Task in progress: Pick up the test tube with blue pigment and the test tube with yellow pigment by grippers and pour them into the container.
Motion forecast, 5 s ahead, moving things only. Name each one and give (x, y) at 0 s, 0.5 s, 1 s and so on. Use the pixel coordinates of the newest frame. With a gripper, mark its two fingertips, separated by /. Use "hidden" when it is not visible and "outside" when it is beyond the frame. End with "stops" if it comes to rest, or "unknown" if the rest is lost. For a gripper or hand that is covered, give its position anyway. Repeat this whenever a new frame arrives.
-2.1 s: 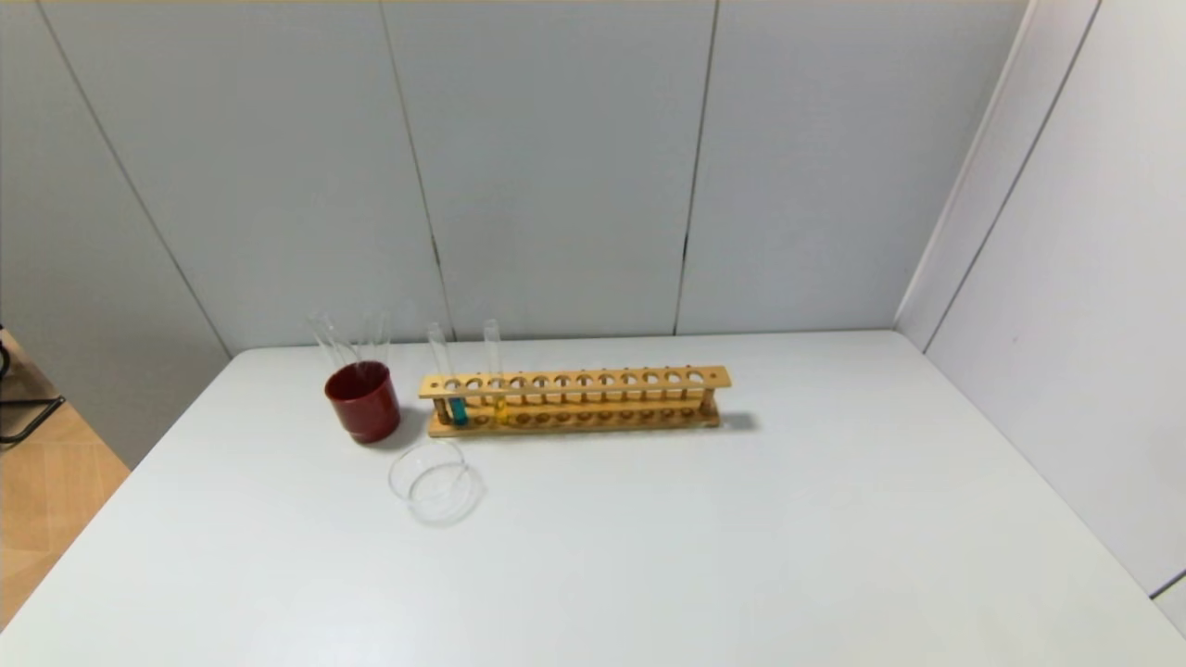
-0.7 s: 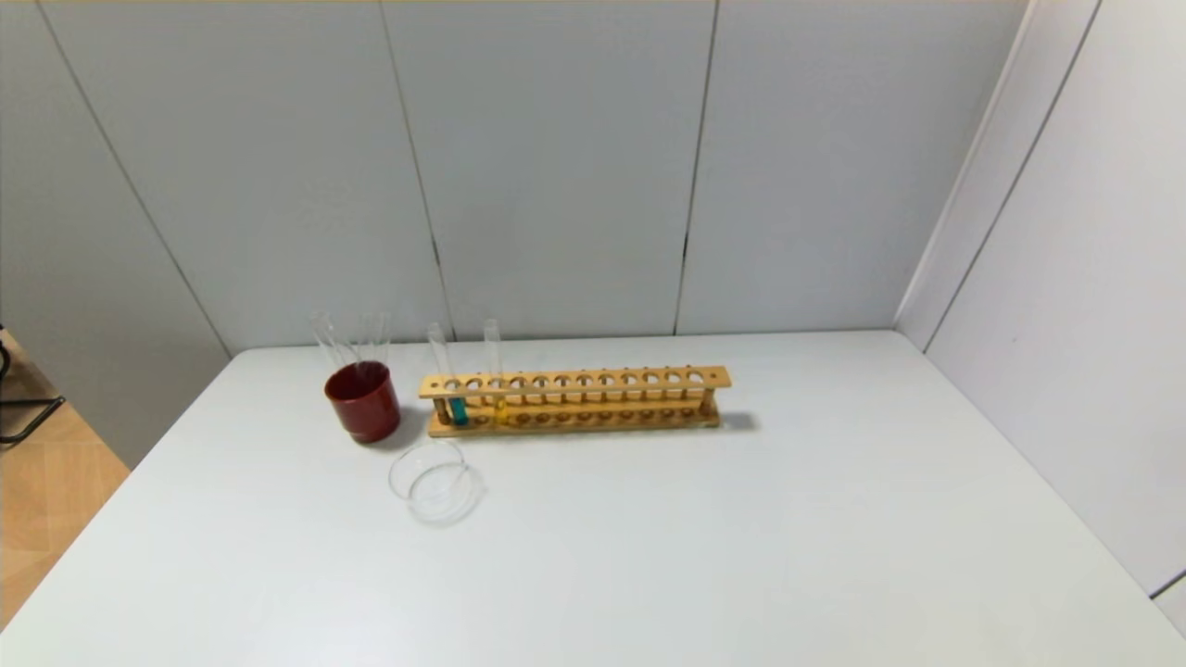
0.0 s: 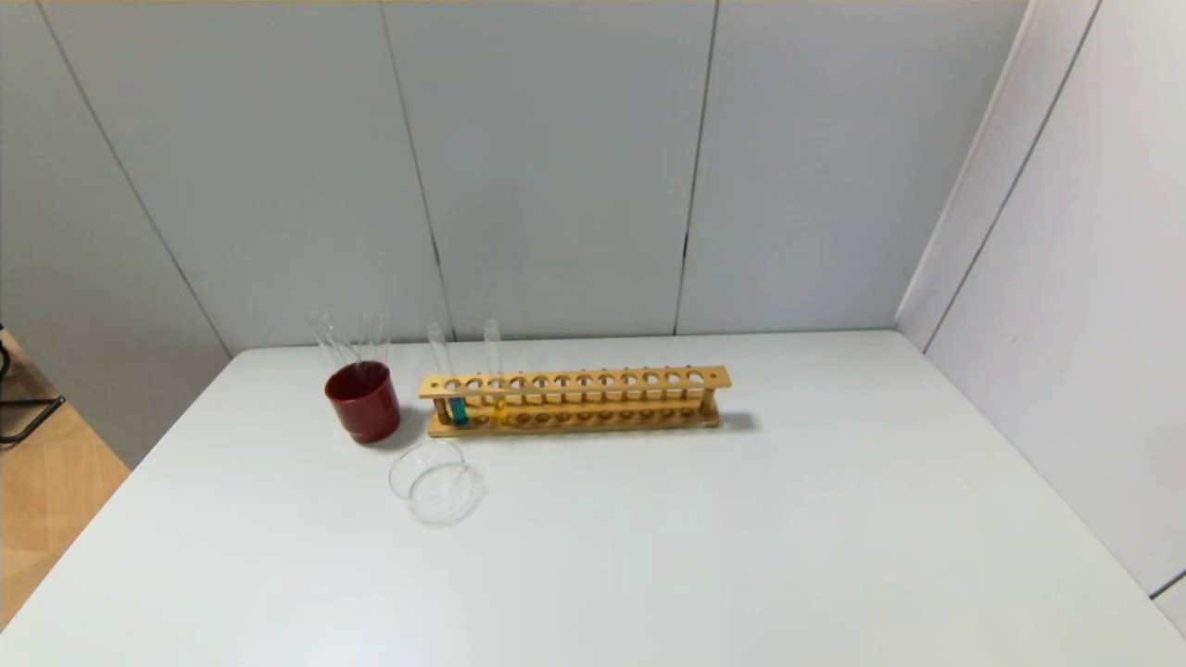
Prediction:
robot's left gripper: outside outside/(46, 313) (170, 243)/(267, 268) (310, 291)/(374, 318) (369, 326)/(417, 357) (396, 339)/(440, 368) (412, 353)/(453, 377) (426, 345)/(466, 368) (435, 350)/(471, 370) (463, 362)/(472, 367) (467, 364)/(474, 368)

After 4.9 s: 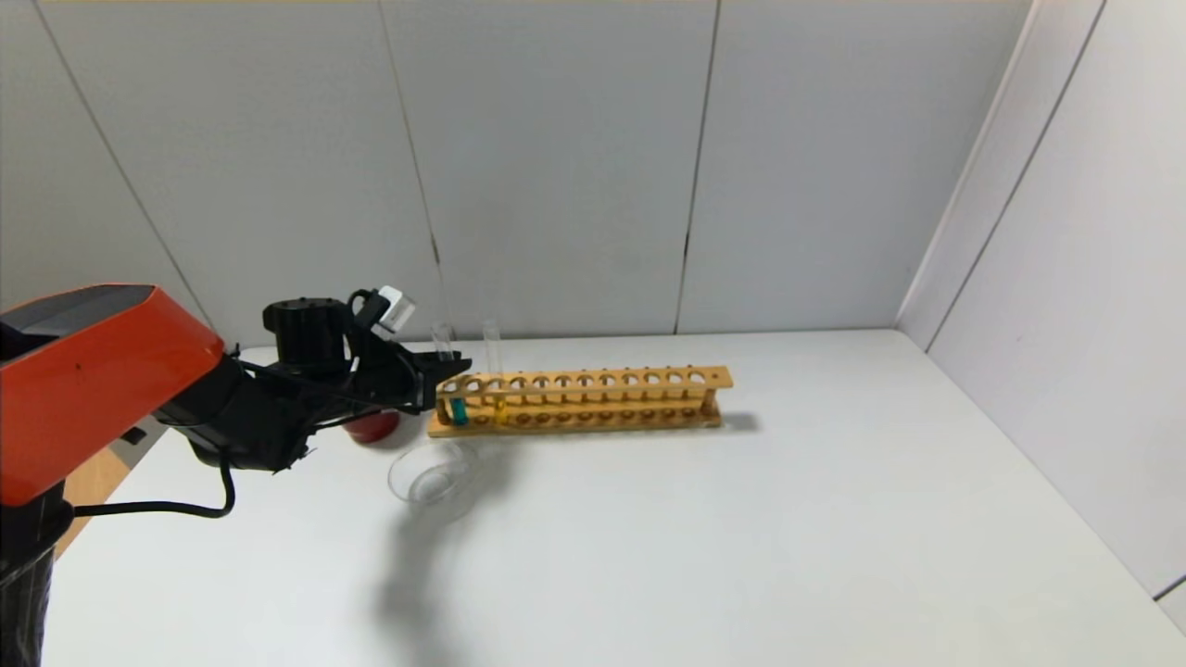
test tube with blue pigment: (450, 374) (445, 333) (394, 332) (321, 352) (249, 372) (253, 392) (269, 413) (284, 430) (296, 434) (308, 437) (318, 440)
robot's left gripper: (468, 365)/(475, 369) (456, 322)/(464, 326) (415, 255)/(423, 259) (319, 257)/(329, 264) (264, 349)/(274, 360) (283, 408)/(290, 421) (311, 425)/(317, 439) (320, 413)/(323, 427) (329, 414)/(330, 429) (341, 419)/(340, 433) (346, 422)/(344, 436)

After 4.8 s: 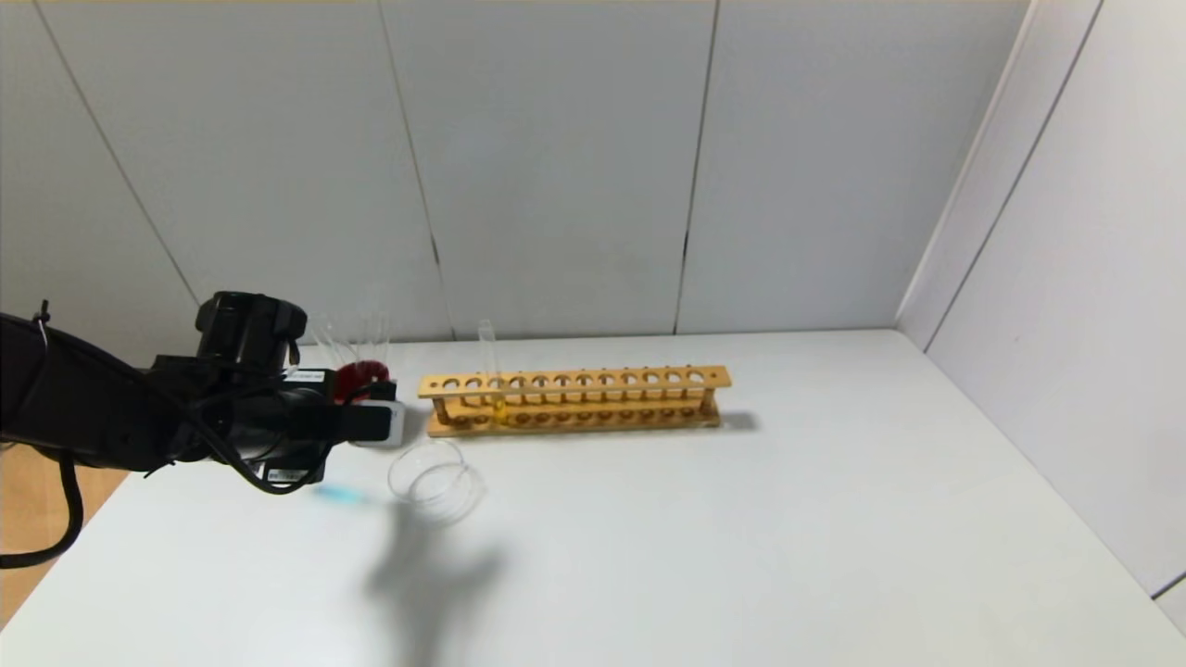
test tube with blue pigment: (315, 439) (323, 442) (331, 444) (338, 446) (344, 445) (350, 444) (355, 442) (358, 438) (362, 433) (364, 430) (366, 422)
robot's left gripper: (347, 422)/(345, 436) (346, 423)/(344, 437) (352, 426)/(348, 440) (353, 429)/(348, 443) (359, 431)/(354, 445) (359, 435)/(354, 448) (369, 437)/(363, 450) (372, 434)/(366, 447) (384, 433)/(377, 446) (386, 431)/(380, 443) (387, 421)/(380, 433)

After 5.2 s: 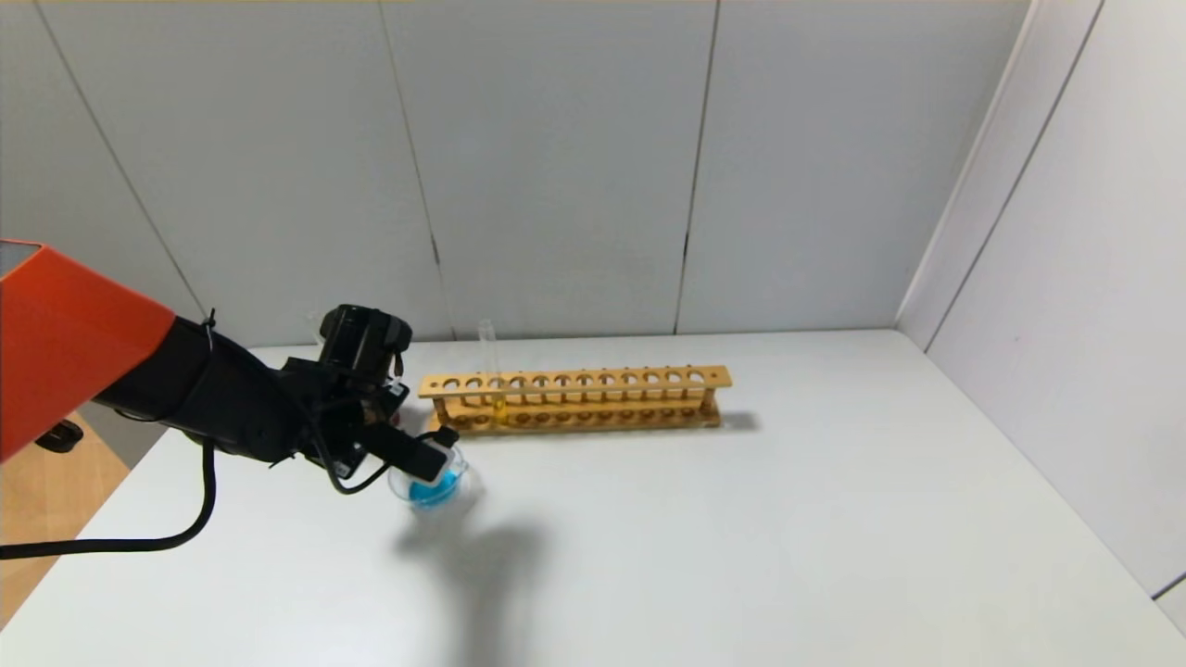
test tube with blue pigment: (367, 419) (367, 409) (363, 408) (358, 406) (354, 404) (355, 399) (350, 367) (327, 314) (319, 294) (332, 306) (332, 323)
robot's left gripper: (382, 418)/(374, 430) (388, 414)/(379, 425) (384, 413)/(374, 425) (374, 411)/(364, 422) (378, 406)/(369, 417) (386, 391)/(386, 405) (369, 359)/(381, 368) (330, 278)/(345, 281) (313, 271)/(327, 272) (334, 289)/(347, 290) (335, 307)/(347, 308)

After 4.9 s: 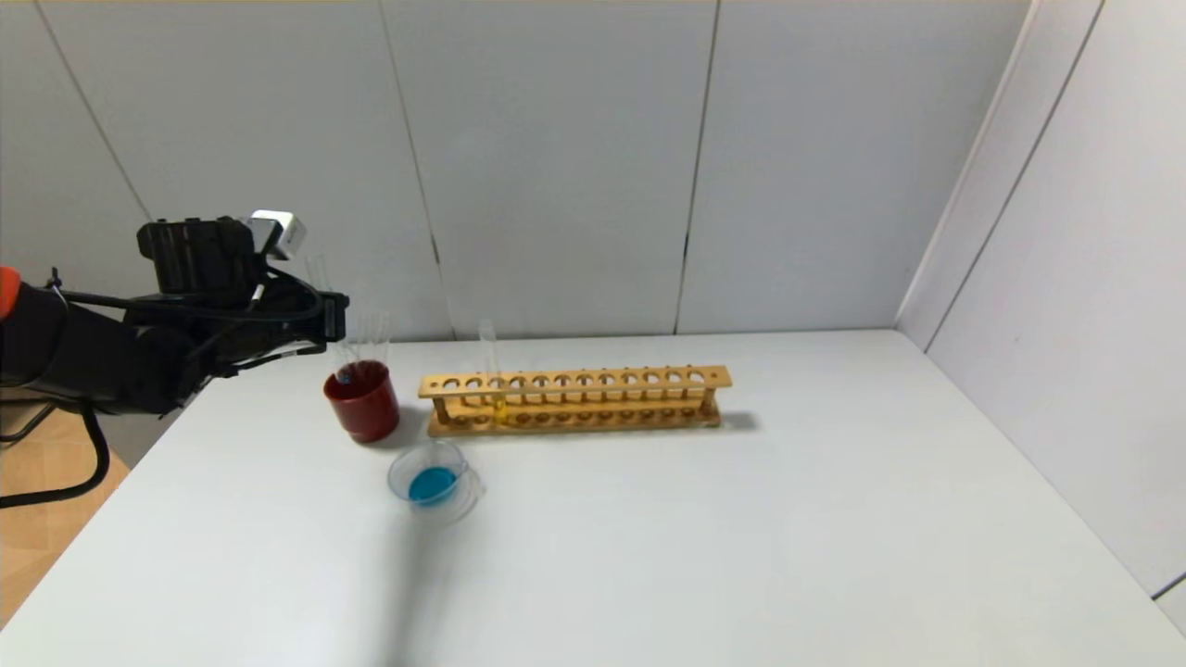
test tube with blue pigment: (332, 319) (333, 334) (331, 353) (328, 371) stops
robot's left gripper: (334, 302)/(347, 303) (335, 316)/(347, 317) (332, 324)/(353, 326) (308, 322)/(374, 327) (299, 252)/(377, 262) (339, 267)/(407, 293) (385, 313)/(434, 347) (428, 327)/(474, 361) (452, 335)/(495, 367) (476, 344)/(518, 375) (485, 344)/(522, 370)

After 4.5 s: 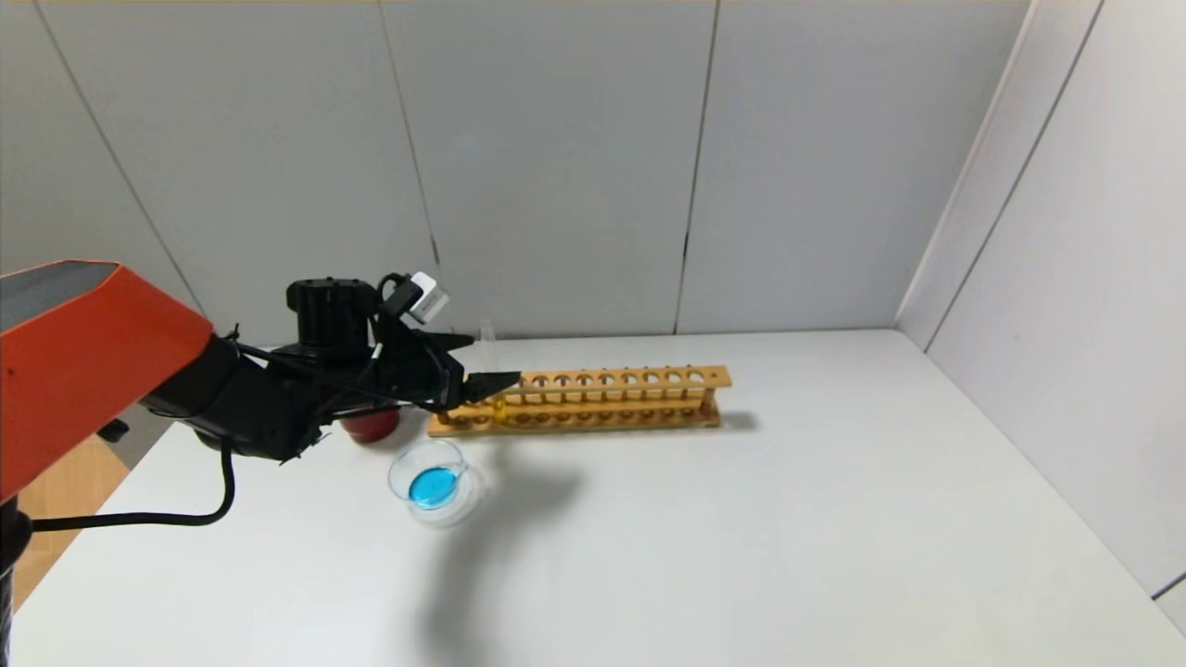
test tube with yellow pigment: (495, 372) (495, 372) (495, 372) (494, 368) (485, 325) (445, 242) (346, 275) (316, 361) (303, 391) (300, 409) (300, 432)
robot's left gripper: (476, 344)/(517, 375) (484, 344)/(522, 371) (507, 356)/(517, 363) (509, 350)/(516, 355) (499, 295)/(507, 300) (454, 220)/(464, 224) (352, 264)/(361, 272) (345, 357)/(350, 370) (324, 396)/(324, 411) (330, 405)/(329, 420) (325, 435)/(321, 450)

